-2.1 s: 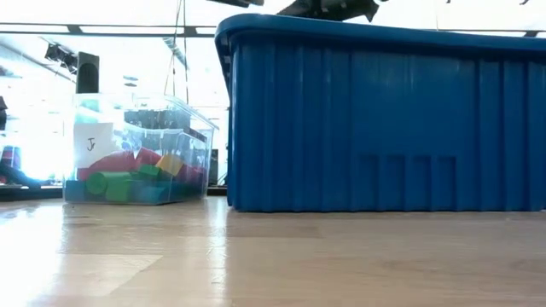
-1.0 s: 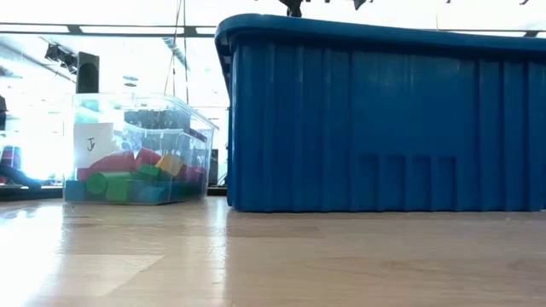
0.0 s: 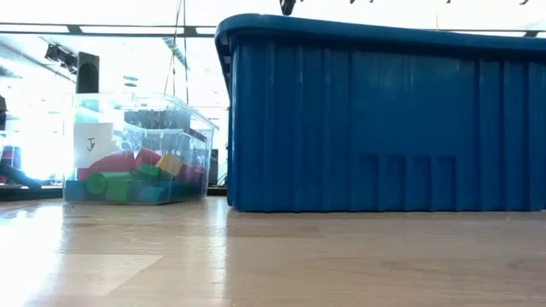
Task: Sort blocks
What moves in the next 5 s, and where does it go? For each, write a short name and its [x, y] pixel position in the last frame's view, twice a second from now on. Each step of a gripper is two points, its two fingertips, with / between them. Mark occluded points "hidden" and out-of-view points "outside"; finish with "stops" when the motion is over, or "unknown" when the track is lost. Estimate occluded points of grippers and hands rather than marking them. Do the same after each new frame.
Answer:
large blue plastic bin: [388, 118] [388, 118] [388, 118] [388, 118] [388, 118] [388, 118] [388, 118] [388, 118] [388, 118] [388, 118] [399, 114]
robot's left gripper: outside outside outside [233, 4]/[242, 9] [191, 91]/[198, 89] [164, 115]/[180, 113] [168, 115]/[186, 111] [172, 114]/[190, 109] [175, 113]/[195, 108] [188, 109]/[208, 101] [245, 55]/[257, 45]
robot's right gripper: outside outside outside outside/[278, 18] [290, 48]/[295, 57] [288, 68]/[295, 74] [280, 145]/[281, 139] [280, 183]/[280, 175] [291, 189]/[292, 186] [284, 185]/[285, 184] [296, 117]/[295, 121]

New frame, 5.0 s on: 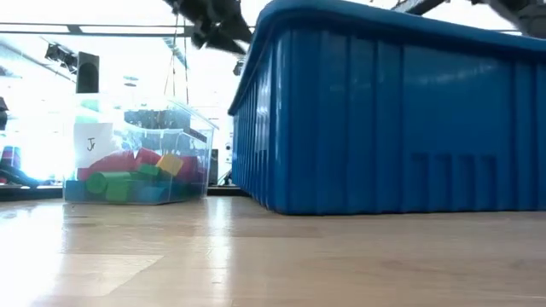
red block: hidden hidden hidden hidden hidden [160, 112] [153, 153] [158, 154] stops
robot's left gripper: [245, 55]/[257, 45] [279, 3]/[286, 7] outside/[299, 3] outside [246, 32]/[253, 33] [176, 83]/[184, 83] [164, 116]/[178, 115] [174, 111]/[192, 109] [180, 110]/[197, 108] [182, 112]/[198, 110] [185, 110]/[201, 108]
robot's right gripper: [296, 117]/[295, 121] [301, 18]/[295, 30] outside/[293, 3] outside/[284, 13] [311, 48]/[314, 57] [337, 100]/[339, 101] [346, 115]/[346, 115] [370, 136]/[359, 131] [396, 174]/[378, 165] [392, 188]/[376, 178] [382, 176]/[375, 169]

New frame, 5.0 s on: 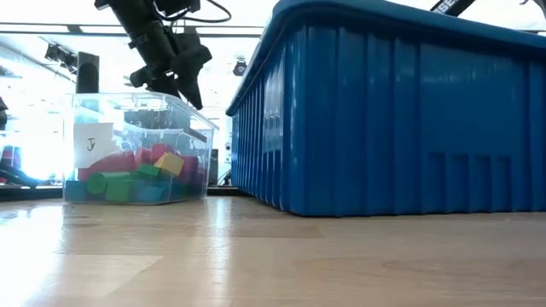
robot's left gripper: [185, 110]/[201, 108] [190, 108]/[207, 105] [191, 107]/[208, 103] [197, 104]/[214, 99] [203, 99]/[220, 93] [221, 82]/[238, 73] [255, 37]/[264, 25] outside [326, 6]/[326, 3] [342, 8]/[344, 6] outside
robot's right gripper: [382, 176]/[375, 169] [386, 189]/[389, 182] [371, 164]/[373, 162] [380, 170]/[386, 174] [380, 192]/[384, 192] [364, 160]/[366, 162] [333, 73]/[331, 82] [335, 24]/[328, 40] [336, 15]/[328, 32] [338, 7]/[328, 25] outside/[324, 26]

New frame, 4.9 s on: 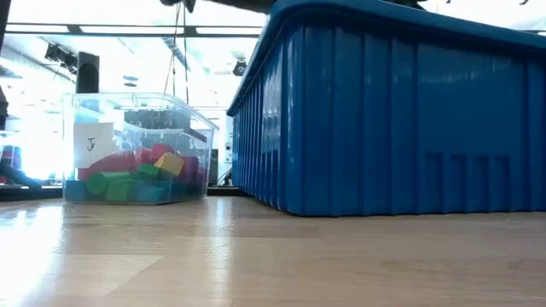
long yellow block: hidden hidden [165, 62] [132, 134] [119, 162] stops
robot's left gripper: [339, 5]/[343, 5] [286, 20]/[293, 15] [168, 64]/[176, 63] [138, 100]/[156, 100] [164, 94]/[183, 88] [168, 93]/[186, 88] [172, 92]/[191, 86] [174, 91]/[192, 85] [185, 88]/[204, 80] stops
robot's right gripper: [339, 1]/[325, 32] [327, 29]/[326, 40] [331, 96]/[332, 97] [338, 151]/[338, 148] [352, 163]/[346, 156] [372, 184]/[362, 176] [374, 187]/[364, 179] [372, 186]/[363, 178] [358, 182]/[352, 174] [344, 188]/[346, 189] [344, 173]/[335, 168]

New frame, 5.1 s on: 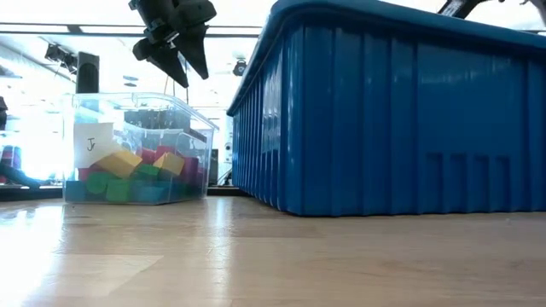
large blue plastic bin: [404, 113] [401, 113] [401, 113] [401, 113] [401, 113] [395, 112] [388, 112] [386, 112] [386, 112] [386, 112] [396, 112]
yellow block: hidden hidden hidden hidden [258, 25] [223, 39] [173, 121] [182, 155] [186, 157] stops
robot's left gripper: [188, 86]/[207, 78] [188, 86]/[207, 78] [203, 80]/[221, 69] [243, 43]/[258, 30] outside outside outside outside [231, 12]/outside [232, 42]/[248, 31] [235, 40]/[251, 28]
robot's right gripper: [344, 180]/[333, 175] [343, 198]/[337, 197] [341, 179]/[338, 179] [327, 93]/[326, 95] [282, 17]/[283, 26] [212, 15]/[215, 25] [177, 43]/[185, 58] [271, 39]/[273, 52] [356, 101]/[354, 107] [411, 155]/[399, 153] [419, 192]/[401, 186]

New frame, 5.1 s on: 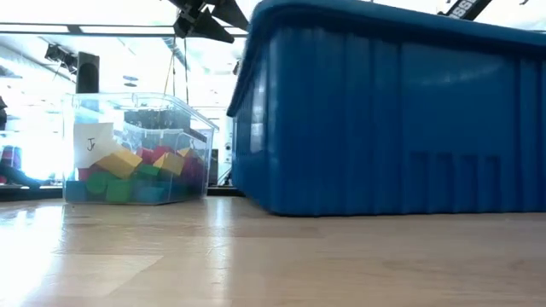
robot's left gripper: [235, 40]/[251, 28] [235, 40]/[251, 27] [235, 40]/[251, 26] [252, 19]/[264, 8] outside outside [270, 13]/[279, 12] [185, 86]/[192, 86] [171, 92]/[192, 94] [180, 90]/[200, 91] [183, 89]/[203, 90]
robot's right gripper: [421, 193]/[403, 187] [425, 192]/[413, 186] [395, 163]/[390, 160] [314, 35]/[313, 46] outside outside outside/[296, 3] [314, 45]/[319, 61] [321, 101]/[332, 105] [307, 156]/[322, 157] [306, 186]/[322, 186]

